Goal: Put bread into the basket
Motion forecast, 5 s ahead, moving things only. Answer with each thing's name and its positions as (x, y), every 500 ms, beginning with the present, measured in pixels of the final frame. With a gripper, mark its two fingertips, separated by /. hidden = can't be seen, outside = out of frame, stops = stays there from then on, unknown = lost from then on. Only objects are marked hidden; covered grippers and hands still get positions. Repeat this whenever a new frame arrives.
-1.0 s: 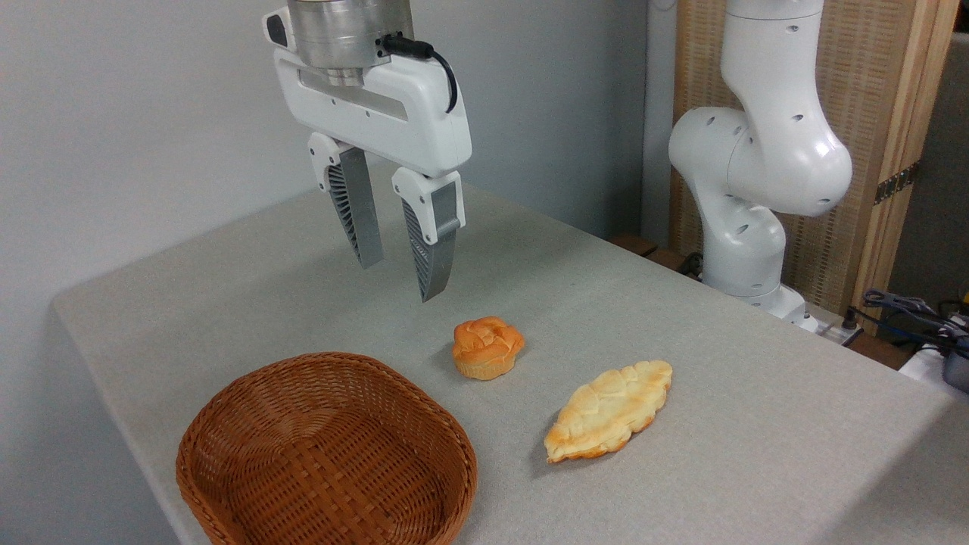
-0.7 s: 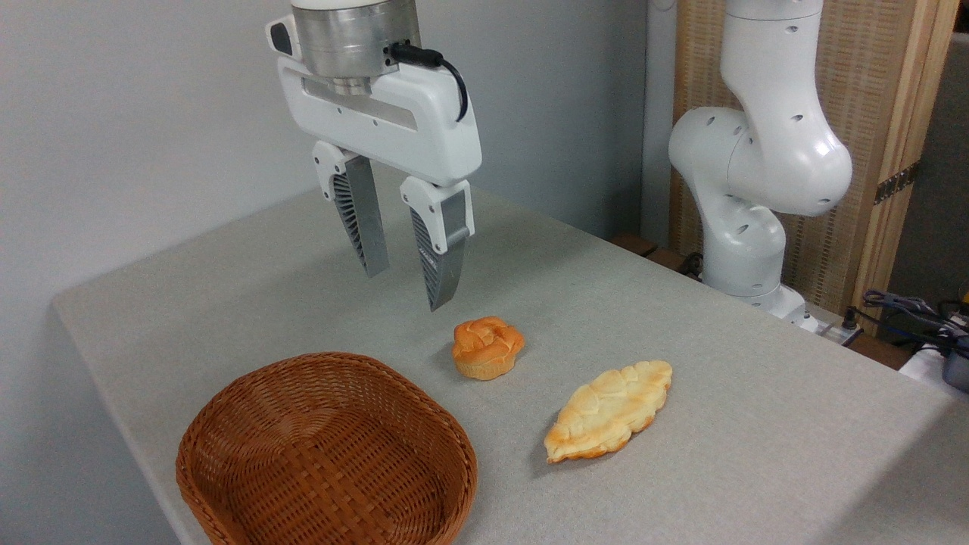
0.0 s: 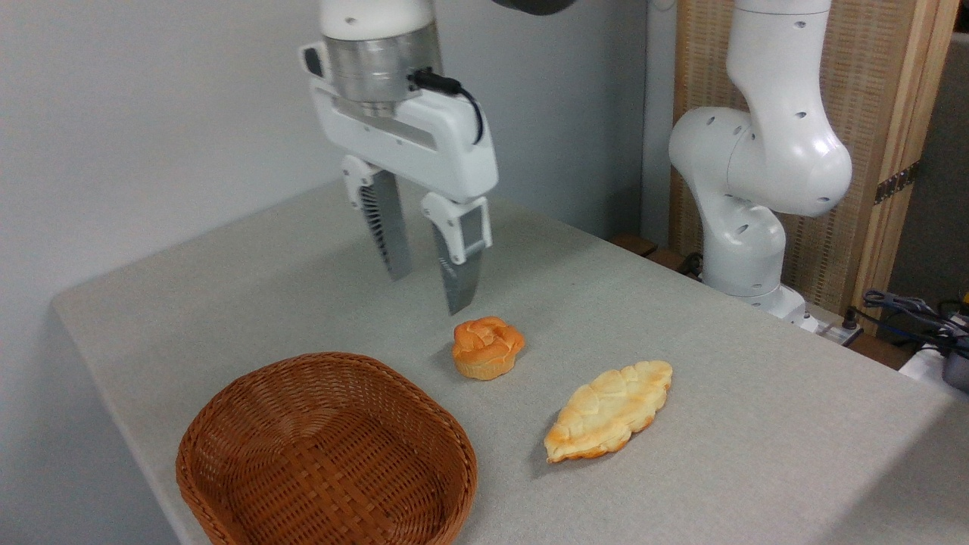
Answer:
round orange bread roll: (488, 347) (488, 347) (488, 347) (488, 349) (469, 340) (424, 316) (332, 356) (290, 402) (296, 447) (306, 472) (306, 472)
robot gripper: (400, 277)/(460, 310) (456, 282)/(498, 315) (468, 325)/(501, 359) (474, 333)/(498, 358) (459, 327)/(478, 347) (415, 301)/(431, 321) (328, 338)/(340, 359) (287, 365)/(295, 393) (268, 363)/(279, 401) (271, 341)/(292, 382) (316, 306)/(351, 346)

